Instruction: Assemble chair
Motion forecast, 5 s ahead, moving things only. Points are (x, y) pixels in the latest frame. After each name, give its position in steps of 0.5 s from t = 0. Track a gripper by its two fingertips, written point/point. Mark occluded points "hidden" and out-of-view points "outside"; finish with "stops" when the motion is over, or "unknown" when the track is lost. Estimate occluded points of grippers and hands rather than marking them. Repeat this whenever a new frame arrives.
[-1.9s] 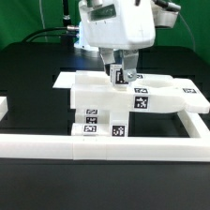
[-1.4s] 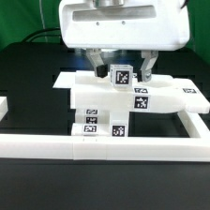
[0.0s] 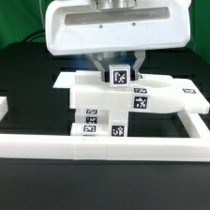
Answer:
white tagged cube nut: (120, 76) (116, 76) (115, 76) (116, 76) (121, 76) (119, 76) (110, 78) stops
white chair assembly: (129, 101) (128, 101) (128, 101) (128, 101) (130, 101) (128, 101) (121, 102) stops
gripper: (111, 81)/(128, 80) (109, 81)/(126, 81) (110, 80)/(125, 81) (112, 80)/(124, 82) (117, 80)/(124, 83) (121, 80)/(123, 83) (114, 81)/(107, 85) (117, 79)/(104, 85) (117, 78)/(109, 86) (108, 75)/(120, 81) (101, 76)/(126, 79)

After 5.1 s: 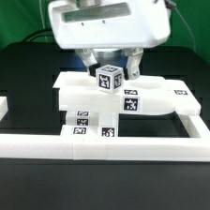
gripper: (99, 76)/(128, 78) (95, 77)/(137, 77) (90, 81)/(131, 75) (89, 87)/(123, 76) (88, 83)/(119, 72) (97, 80)/(113, 75) (97, 79)/(114, 76) (97, 78)/(116, 78) (98, 77)/(116, 79) (100, 77)/(115, 80) (104, 76)/(115, 80)

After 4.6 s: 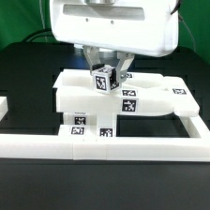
white tagged cube nut: (106, 79) (109, 80) (111, 80) (112, 80) (114, 80) (114, 80) (114, 80) (115, 80) (115, 80) (113, 80) (110, 81)
white chair assembly: (118, 102) (120, 102) (122, 102) (122, 102) (123, 102) (123, 102) (123, 102) (123, 102) (123, 102) (122, 102) (121, 102)
gripper: (101, 77)/(115, 80) (105, 76)/(115, 81) (109, 76)/(115, 81) (114, 77)/(115, 81) (107, 75)/(122, 84) (100, 74)/(132, 82) (95, 76)/(136, 80) (100, 78)/(130, 79) (106, 79)/(125, 79) (107, 78)/(126, 80) (103, 78)/(118, 81)

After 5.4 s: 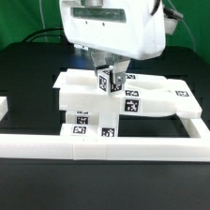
white tagged cube nut: (111, 81) (112, 81) (115, 81) (115, 81) (115, 81) (115, 81) (115, 81) (115, 81) (115, 81) (113, 81) (109, 81)
gripper: (105, 78)/(115, 82) (108, 78)/(114, 82) (111, 78)/(114, 83) (105, 76)/(125, 85) (96, 76)/(132, 82) (96, 77)/(139, 80) (95, 76)/(139, 78) (95, 75)/(138, 76) (97, 80)/(140, 76) (101, 81)/(129, 77) (100, 79)/(119, 78)

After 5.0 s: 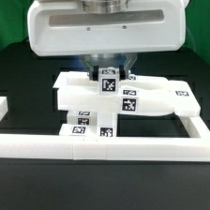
white tagged cube nut: (109, 81) (106, 81) (104, 81) (101, 81) (103, 82) (103, 82) (109, 83) (133, 86) stops
white chair assembly: (120, 103) (118, 103) (116, 102) (111, 102) (114, 101) (116, 102) (123, 103) (133, 108) stops
gripper: (100, 79)/(119, 78) (98, 78)/(116, 80) (96, 77)/(111, 82) (94, 77)/(102, 83) (98, 76)/(101, 83) (101, 76)/(98, 84) (105, 76)/(97, 84) (111, 74)/(94, 89) (107, 74)/(104, 92) (109, 65)/(128, 83) (104, 65)/(134, 80)

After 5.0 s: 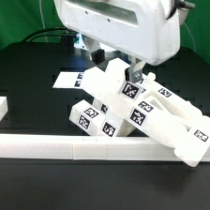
white tagged cube nut: (133, 86) (133, 86) (133, 86) (133, 86) (119, 81) (104, 77) (94, 75) stops
white chair assembly: (133, 108) (133, 108) (133, 108) (133, 108) (128, 105) (123, 103) (116, 101) stops
gripper: (104, 65)/(134, 80) (93, 55)/(121, 66) (88, 57)/(117, 67) (77, 62)/(104, 71) (74, 64)/(101, 72) (66, 70)/(91, 78) (57, 64)/(81, 69) (64, 47)/(89, 50) (110, 39)/(135, 42) (124, 45)/(151, 49) (141, 50)/(171, 59)

